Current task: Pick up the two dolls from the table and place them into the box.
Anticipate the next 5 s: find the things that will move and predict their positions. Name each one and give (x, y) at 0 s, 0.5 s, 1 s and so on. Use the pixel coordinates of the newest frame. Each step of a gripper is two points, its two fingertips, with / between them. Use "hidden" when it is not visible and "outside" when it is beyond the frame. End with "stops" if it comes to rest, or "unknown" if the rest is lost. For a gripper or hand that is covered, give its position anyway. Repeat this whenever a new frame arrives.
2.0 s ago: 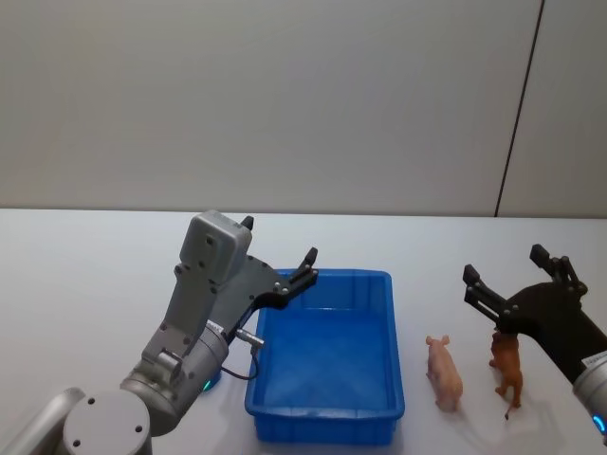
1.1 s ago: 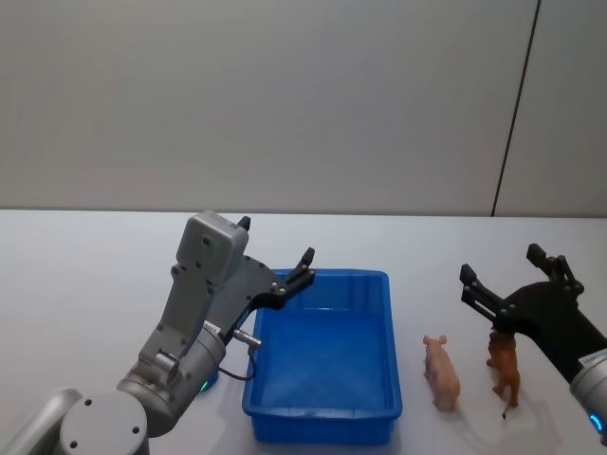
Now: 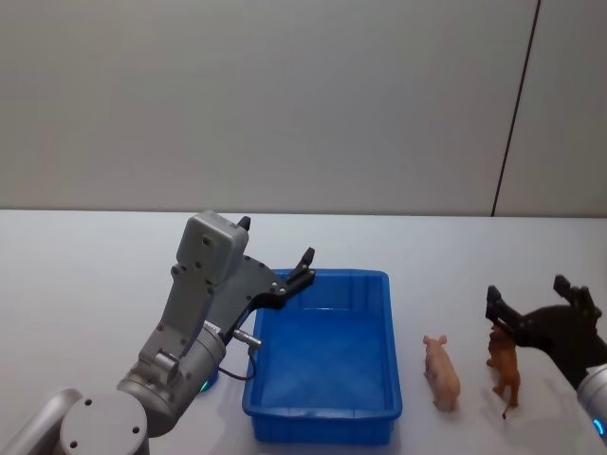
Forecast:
brown toy lion: (505, 362) (505, 362) (505, 362) (504, 359) (496, 342) (476, 305) (428, 282) (329, 330) (303, 364) (311, 367) (311, 367)
robot's right gripper: (490, 297)/(552, 285) (488, 335)/(547, 325) (481, 360)/(538, 351) (488, 376)/(521, 372) (491, 369)/(508, 367) (476, 329)/(493, 325) (424, 304)/(440, 297) (338, 311)/(362, 296) (310, 323)/(356, 295) (354, 326)/(407, 302) (404, 340)/(461, 319)

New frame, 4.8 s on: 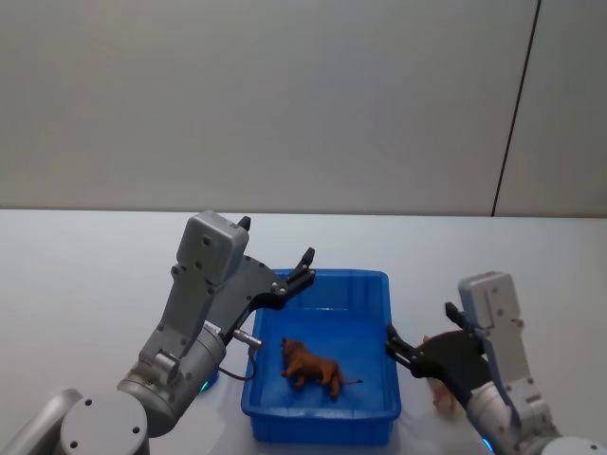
brown toy lion: (311, 367) (311, 367) (311, 367) (311, 367) (311, 367) (311, 367) (306, 365) (301, 363) stops
pink toy pig: (442, 373) (442, 373) (442, 373) (442, 373) (435, 365) (429, 324) (400, 344) (371, 363) (348, 379) stops
robot's left gripper: (246, 220)/(306, 249) (246, 220)/(306, 249) (246, 220)/(306, 249) (246, 220)/(306, 249) (246, 220)/(306, 249) (246, 220)/(306, 249) (246, 220)/(306, 249) (246, 220)/(306, 249) (246, 220)/(306, 249) (246, 220)/(306, 249) (227, 229)/(288, 255)
robot's right gripper: (390, 333)/(445, 312) (413, 352)/(470, 332) (415, 379)/(470, 360) (416, 383)/(450, 372) (422, 372)/(443, 366) (413, 332)/(435, 326) (364, 304)/(385, 295) (320, 314)/(363, 293) (349, 311)/(403, 292) (409, 306)/(468, 293) (433, 307)/(493, 296)

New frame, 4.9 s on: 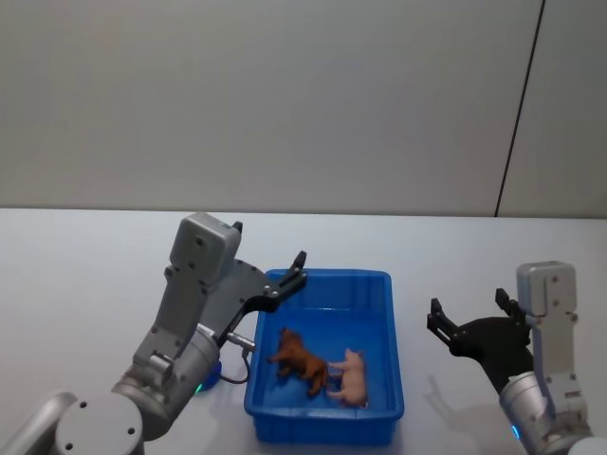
small blue toy: (201, 369) (201, 369) (201, 369) (201, 369) (201, 369) (201, 369) (201, 369) (210, 368) (210, 369) (208, 336) (222, 299)
robot's left gripper: (233, 226)/(294, 253) (199, 251)/(258, 272) (177, 289)/(233, 306) (173, 311)/(225, 326) (186, 324)/(235, 339) (187, 337)/(237, 351) (186, 342)/(231, 355) (193, 348)/(215, 354) (195, 358)/(205, 362) (194, 333)/(201, 335) (213, 280)/(218, 283)
robot's right gripper: (430, 307)/(491, 295) (439, 307)/(500, 296) stops

